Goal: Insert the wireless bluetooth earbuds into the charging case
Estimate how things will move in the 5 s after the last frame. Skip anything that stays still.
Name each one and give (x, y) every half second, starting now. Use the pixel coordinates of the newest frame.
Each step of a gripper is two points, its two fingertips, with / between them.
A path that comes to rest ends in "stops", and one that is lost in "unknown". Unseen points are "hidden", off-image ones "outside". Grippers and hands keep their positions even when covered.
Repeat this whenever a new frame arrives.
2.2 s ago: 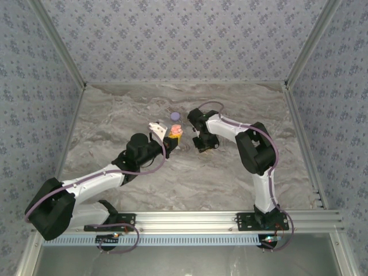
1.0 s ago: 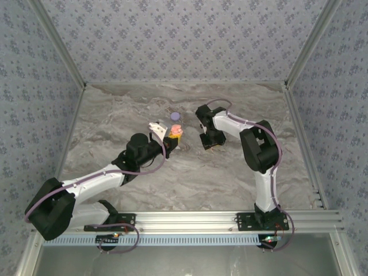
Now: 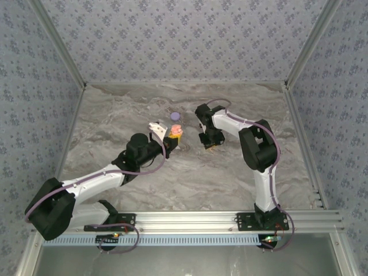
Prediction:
pink round charging case: (177, 129) (179, 133) (182, 133) (184, 133) (187, 133) (191, 130) stops
pink earbud: (211, 150) (213, 150) (210, 147) (204, 136) (200, 128) (196, 127) (193, 127) stops
robot's left gripper: (177, 134)/(179, 135) (178, 138)/(180, 139) (182, 137)/(184, 139) (184, 137)/(186, 138) (188, 137)/(190, 138) (193, 133)/(195, 134) (195, 132)/(196, 133) stops
robot's right gripper: (210, 147)/(213, 146) (211, 146)/(214, 146) (209, 143)/(212, 144) (203, 131)/(206, 132) (198, 123)/(201, 123) (194, 120)/(196, 120) (192, 120)/(194, 120) (191, 121)/(193, 121) stops

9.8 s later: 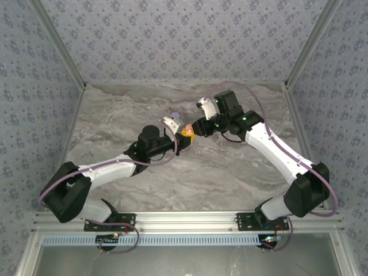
pink round charging case: (190, 129) (193, 130) (197, 132) (198, 134) (198, 137) (191, 127) hidden hidden hidden (183, 137) (183, 137)
pink earbud: (191, 131) (195, 132) (200, 134) hidden hidden hidden hidden hidden hidden hidden hidden
robot's left gripper: (191, 133)/(193, 135) (193, 134)/(195, 136) (197, 136)/(198, 138) (198, 136)/(199, 138) (198, 138)/(200, 140) (190, 130)/(192, 131) (183, 136)/(185, 136) (182, 139)/(184, 138) (175, 139)/(187, 137) (153, 126)/(168, 127) (120, 127)/(138, 127)
robot's right gripper: (192, 128)/(195, 127) (207, 123)/(210, 122) (202, 127)/(203, 127) (198, 128)/(199, 127) (199, 128)/(200, 127) (214, 126)/(216, 126) (217, 128)/(219, 128) (217, 130)/(219, 130) (217, 130)/(221, 130) (228, 130)/(237, 130) (248, 129)/(259, 130)

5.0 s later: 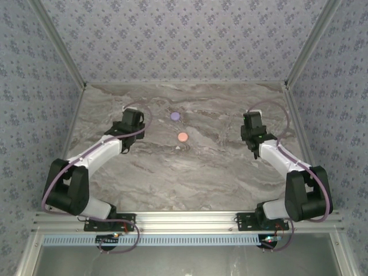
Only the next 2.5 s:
robot's left gripper: (121, 127)/(138, 127) (101, 133)/(120, 132) (100, 137)/(120, 134) (105, 133)/(124, 132) stops
robot's right gripper: (248, 129)/(259, 129) (257, 130)/(271, 132) (253, 134)/(269, 137) (250, 130)/(266, 132) (249, 132)/(266, 133) (244, 133)/(263, 134)

